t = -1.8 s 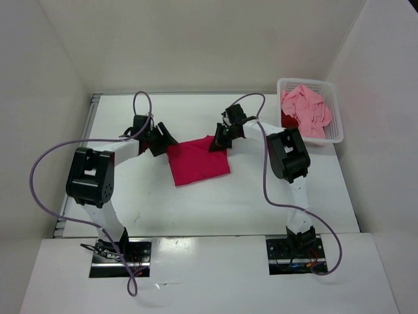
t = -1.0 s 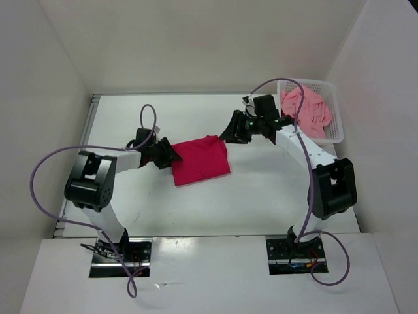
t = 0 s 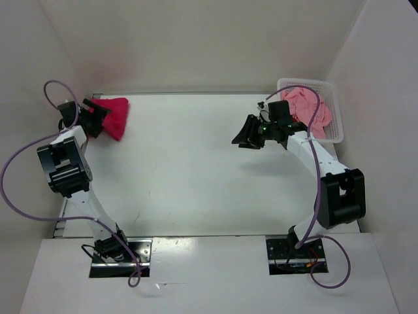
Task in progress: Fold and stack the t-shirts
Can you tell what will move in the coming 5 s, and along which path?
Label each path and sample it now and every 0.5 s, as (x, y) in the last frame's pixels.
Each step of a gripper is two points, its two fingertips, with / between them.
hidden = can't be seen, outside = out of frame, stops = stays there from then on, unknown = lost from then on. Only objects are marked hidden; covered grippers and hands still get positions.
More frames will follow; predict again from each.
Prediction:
light pink t-shirt: (307, 111) (307, 111) (307, 111) (307, 111) (307, 110) (306, 108) (308, 90) (239, 80) (195, 177) (195, 183) (190, 175)
robot's left gripper: (105, 126)/(112, 111) (117, 151)/(122, 138) (186, 185)/(189, 182) (188, 188)/(197, 182) (188, 188)/(199, 181) (182, 178)/(190, 172) (184, 163)/(192, 157) (161, 141)/(168, 132) (144, 150)/(149, 140) (146, 165)/(153, 157) (158, 188)/(168, 182)
robot's right gripper: (233, 142)/(238, 145) (236, 148)/(237, 149) (259, 112)/(259, 112) (293, 102)/(307, 113) (298, 94)/(312, 104) (299, 101)/(299, 101) (314, 55)/(314, 55) (261, 5)/(261, 5) (219, 93)/(219, 93) (216, 92)/(223, 96) (209, 177)/(217, 179)

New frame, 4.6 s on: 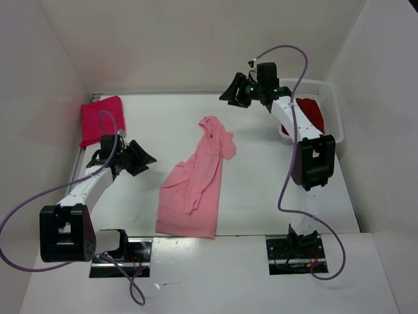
light pink t-shirt: (195, 184) (189, 173) (183, 162) (177, 151) (171, 134) (185, 159) (186, 162) (187, 163) (188, 163) (185, 165) (184, 165)
robot's left gripper: (149, 167)/(156, 160) (158, 189)/(168, 183) (171, 182)/(171, 181) (160, 131)/(160, 131) (115, 92)/(115, 92) (124, 168)/(140, 155) (138, 158)/(141, 156) (141, 153)/(150, 150) (134, 147)/(134, 147) (111, 183)/(121, 164) (117, 158)/(126, 149)
robot's right gripper: (219, 98)/(226, 102) (211, 180)/(219, 183) (211, 176)/(213, 176) (206, 130)/(206, 130) (223, 86)/(223, 86) (239, 175)/(239, 175) (249, 173)/(249, 173) (243, 173)/(243, 173) (242, 172)/(242, 172) (243, 174)/(243, 174) (244, 170)/(244, 170)

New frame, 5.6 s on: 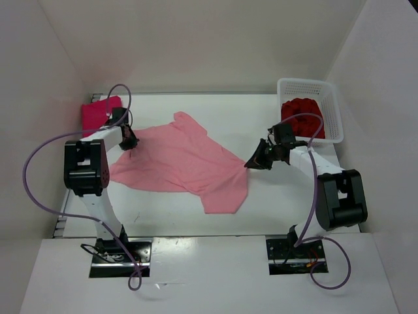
light pink t-shirt: (181, 164) (188, 158) (195, 153) (196, 152) (196, 152) (196, 152) (196, 152) (196, 152) (195, 152) (192, 153) (191, 154)
robot's left gripper: (133, 147)/(133, 147) (145, 116)/(158, 109) (153, 132)/(165, 129) (152, 137)/(157, 136) (147, 137)/(147, 137) (141, 142)/(159, 134) (151, 141)/(158, 138) (154, 141)/(154, 141) (141, 153)/(141, 153) (128, 198)/(136, 179) (141, 154)/(151, 149)

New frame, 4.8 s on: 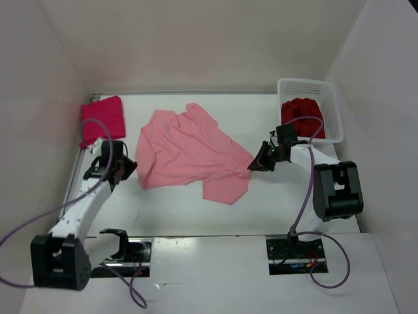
light pink t-shirt: (191, 154) (191, 154) (191, 154) (190, 155) (187, 156) (187, 156) (187, 156) (187, 156) (188, 154) (192, 150) (196, 145)
robot's left gripper: (131, 169)/(135, 165) (150, 160)/(160, 158) (147, 164)/(152, 164) (124, 160)/(124, 160) (107, 182)/(117, 169) (137, 180)/(146, 176) (132, 177)/(141, 173) (131, 168)/(141, 166) (132, 170)/(143, 167) (144, 147)/(154, 144) (136, 144)/(151, 140)
robot's right gripper: (248, 168)/(248, 168) (248, 167)/(248, 167) (248, 164)/(248, 164) (248, 165)/(248, 165) (249, 167)/(249, 167) (248, 167)/(248, 167) (248, 169)/(248, 169) (248, 167)/(248, 167) (256, 156)/(256, 156) (260, 156)/(260, 156) (256, 155)/(256, 155)

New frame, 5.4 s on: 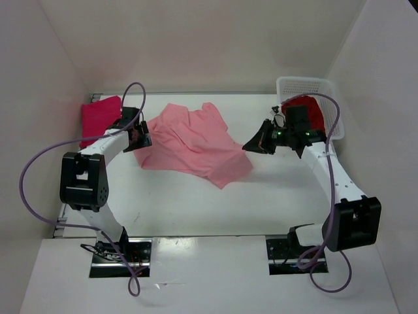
light pink t-shirt: (194, 143) (195, 145) (195, 145) (195, 145) (195, 145) (195, 145) (196, 146) (197, 146) (197, 144) (190, 136) (154, 147)
robot's left gripper: (133, 149)/(147, 145) (132, 150)/(145, 147) (134, 149)/(142, 147) (144, 156)/(152, 156) (143, 155)/(149, 155) (143, 153)/(143, 153) (143, 149)/(143, 149) (145, 150)/(145, 150) (145, 147)/(145, 147) (112, 89)/(112, 89) (121, 117)/(121, 117)
robot's right gripper: (244, 148)/(244, 148) (250, 156)/(250, 156) (250, 140)/(255, 144) (252, 155)/(257, 158) (252, 158)/(256, 161) (256, 168)/(257, 169) (257, 174)/(260, 176) (248, 172)/(252, 175) (257, 167)/(257, 167) (294, 84)/(294, 84) (239, 147)/(239, 147)

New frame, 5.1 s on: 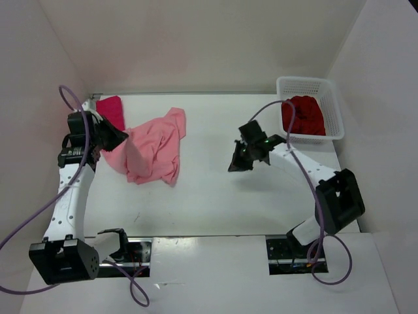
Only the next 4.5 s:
light pink t-shirt: (149, 149) (148, 149) (148, 149) (149, 149) (149, 149) (149, 149) (157, 150) (177, 125) (215, 118) (198, 120)
robot's left gripper: (127, 134)/(127, 134) (119, 134)/(119, 134) (129, 138)/(129, 138) (133, 138)/(133, 138) (134, 141)/(134, 141) (134, 141)/(134, 141) (134, 137)/(134, 137) (95, 66)/(95, 66) (101, 72)/(101, 72) (111, 56)/(111, 56)
robot's right gripper: (229, 168)/(229, 168) (188, 170)/(188, 170) (173, 166)/(174, 166) (173, 170)/(177, 171) (171, 170)/(174, 170) (171, 170)/(171, 170) (182, 159)/(182, 159) (253, 54)/(253, 54) (266, 38)/(266, 38) (266, 40)/(266, 40)

